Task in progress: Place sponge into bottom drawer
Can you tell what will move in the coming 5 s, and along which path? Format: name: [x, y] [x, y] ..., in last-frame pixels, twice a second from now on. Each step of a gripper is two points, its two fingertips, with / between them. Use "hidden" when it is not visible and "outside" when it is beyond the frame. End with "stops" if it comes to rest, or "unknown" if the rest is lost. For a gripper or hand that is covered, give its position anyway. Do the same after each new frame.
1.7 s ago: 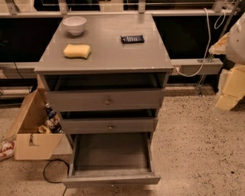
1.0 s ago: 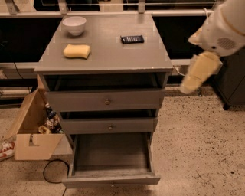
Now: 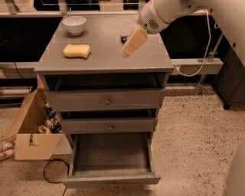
yellow sponge: [77, 51] [77, 51] [77, 51] [77, 51] [77, 51] [77, 51] [74, 52] [71, 52] [72, 45] [78, 41] [80, 45]
robot gripper: [123, 55]/[135, 20] [109, 55]/[121, 22] [94, 54]/[106, 25] [82, 54]/[94, 27] [75, 57]/[87, 31] [73, 58]/[84, 34] [72, 57]/[79, 40] [71, 56]/[75, 45] [72, 47]/[76, 37] [77, 43]/[81, 33] [80, 48]/[84, 38]

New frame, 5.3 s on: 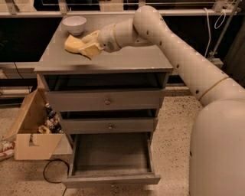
yellow sponge: [79, 47] [85, 45] [101, 59] [103, 64] [107, 83] [111, 109] [112, 127] [112, 130] [115, 138] [125, 147] [129, 152]
robot gripper: [79, 50]/[82, 39] [85, 49]/[89, 38] [100, 63]/[107, 53] [102, 68]/[109, 58] [106, 87]/[112, 77] [111, 113]/[116, 103] [111, 129]/[116, 121] [112, 132]/[116, 124] [115, 140]/[119, 132] [124, 148]/[128, 141] [128, 154]/[132, 147]

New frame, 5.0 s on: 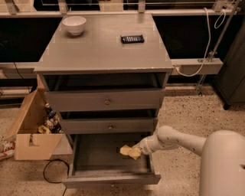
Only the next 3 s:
yellow sponge: [129, 152] [127, 154] [125, 157] [120, 158] [119, 161] [119, 164] [119, 164]
robot gripper: [128, 154]/[132, 147] [126, 156]/[130, 149] [124, 158]/[128, 152] [119, 160]/[123, 154] [118, 163]/[124, 151] [118, 165]/[128, 148] [120, 166]/[130, 148]

